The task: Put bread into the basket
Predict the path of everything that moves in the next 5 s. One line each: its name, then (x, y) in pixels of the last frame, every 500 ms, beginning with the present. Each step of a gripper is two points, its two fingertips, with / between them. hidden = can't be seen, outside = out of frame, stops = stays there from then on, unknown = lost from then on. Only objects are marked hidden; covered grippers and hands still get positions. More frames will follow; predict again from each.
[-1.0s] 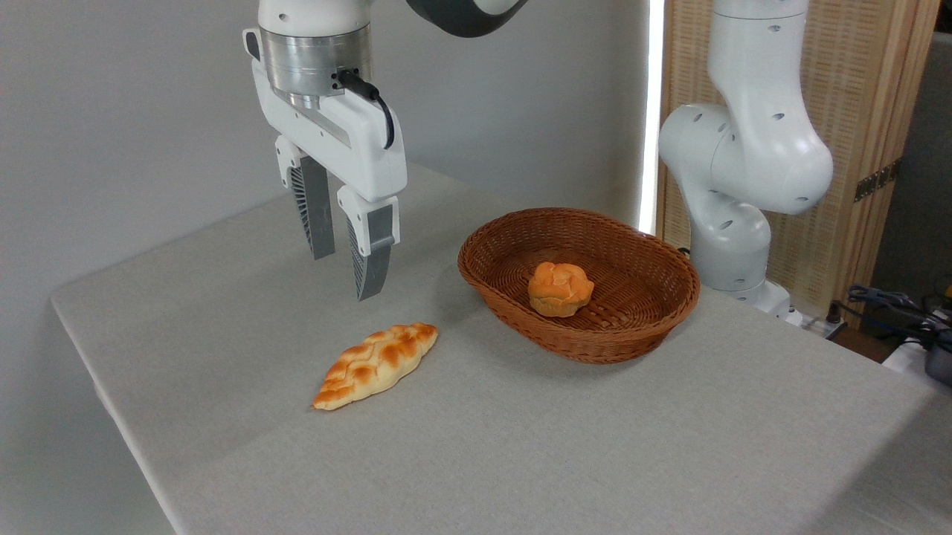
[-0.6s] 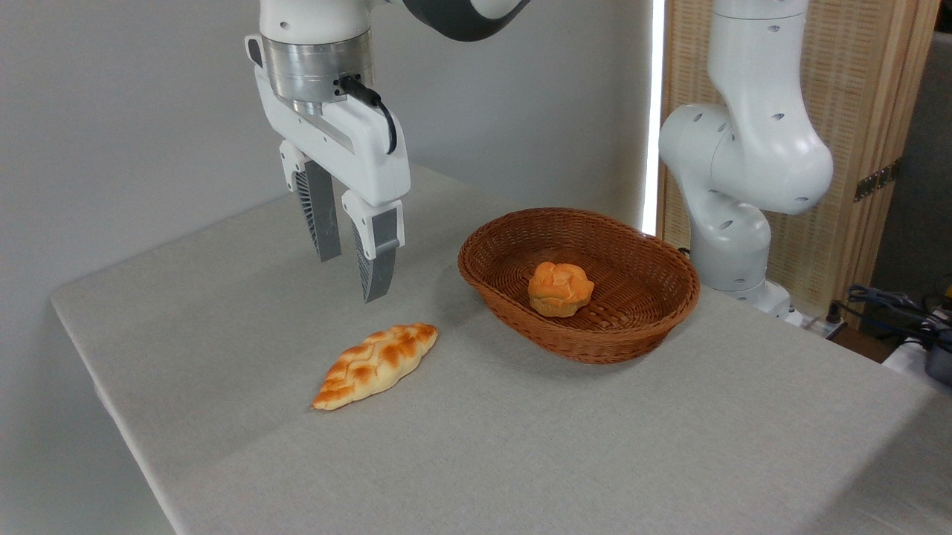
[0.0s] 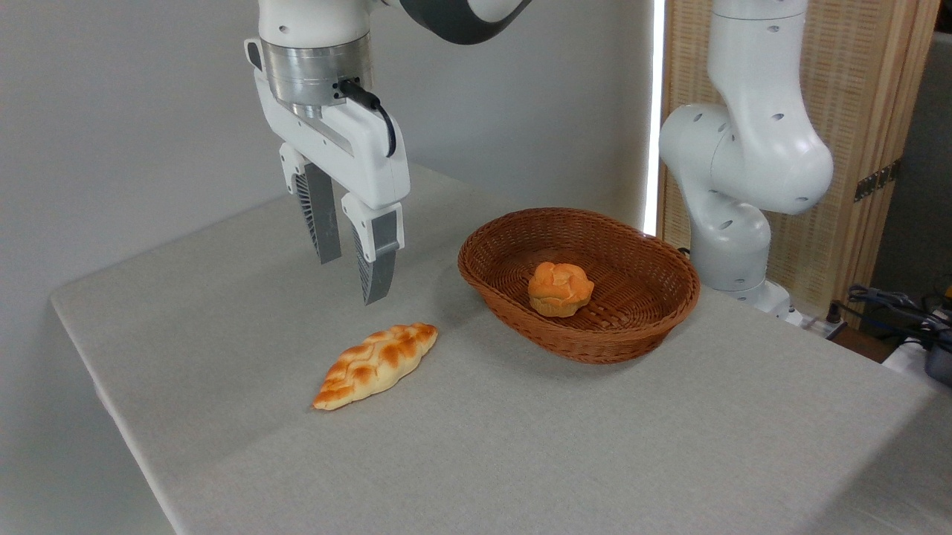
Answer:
braided bread loaf: (375, 366) (375, 366) (375, 366) (375, 366) (375, 366) (373, 357) (363, 316) (439, 264) (501, 247) (512, 251) (512, 253)
robot gripper: (330, 262)/(375, 302) (335, 290)/(373, 330) (353, 324)/(384, 361) (364, 348)/(391, 378) (368, 354)/(392, 380) (367, 346)/(389, 370) (357, 302)/(378, 323) (429, 249)/(452, 270) (491, 232)/(514, 253) (499, 227)/(530, 255) (446, 237)/(483, 268)

